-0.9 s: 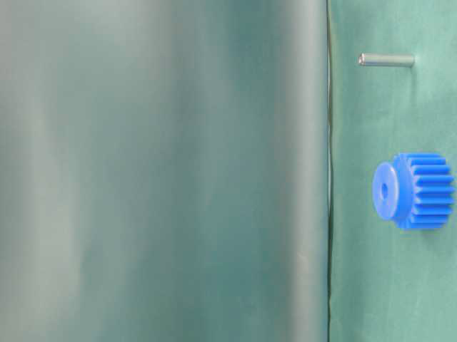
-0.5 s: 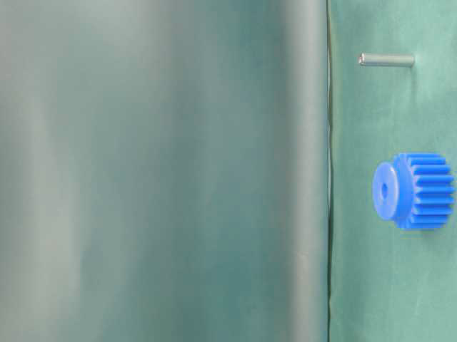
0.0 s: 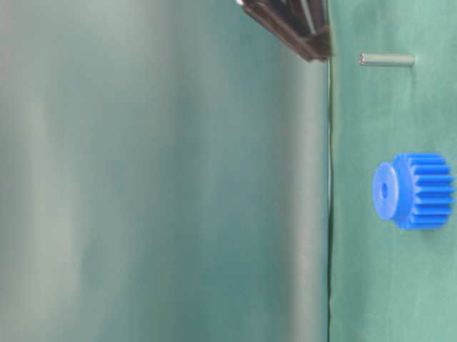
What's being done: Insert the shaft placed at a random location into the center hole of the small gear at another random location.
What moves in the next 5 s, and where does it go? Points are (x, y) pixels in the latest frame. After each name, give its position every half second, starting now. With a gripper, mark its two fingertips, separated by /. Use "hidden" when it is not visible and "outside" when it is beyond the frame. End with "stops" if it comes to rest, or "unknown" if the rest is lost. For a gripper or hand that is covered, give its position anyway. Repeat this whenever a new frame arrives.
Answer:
silver metal shaft: (386, 60) (386, 60) (360, 93) (333, 125) (317, 157) (346, 181) (338, 188) (319, 191) (353, 191) (384, 189) (399, 187)
black robot gripper: (327, 58)/(313, 58) (371, 70)/(356, 66) (341, 103)/(330, 100) (311, 137)/(304, 134) (292, 169)/(288, 166) (320, 193)/(316, 190) (312, 201)/(308, 198) (293, 204)/(289, 201) (328, 204)/(324, 201) (361, 202)/(357, 199) (382, 201)/(375, 196)

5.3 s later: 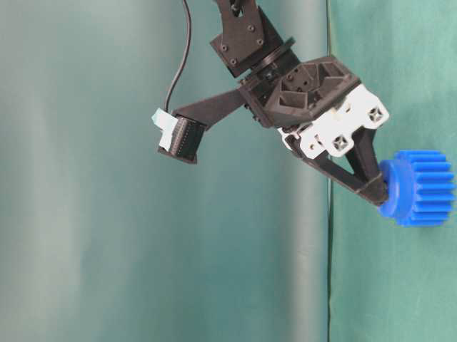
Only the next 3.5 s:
black robot gripper: (384, 203)/(374, 195) (376, 207)/(360, 194) (329, 197)/(315, 183) (298, 132)/(286, 125) (292, 42)/(280, 45) (266, 2)/(261, 4) stops

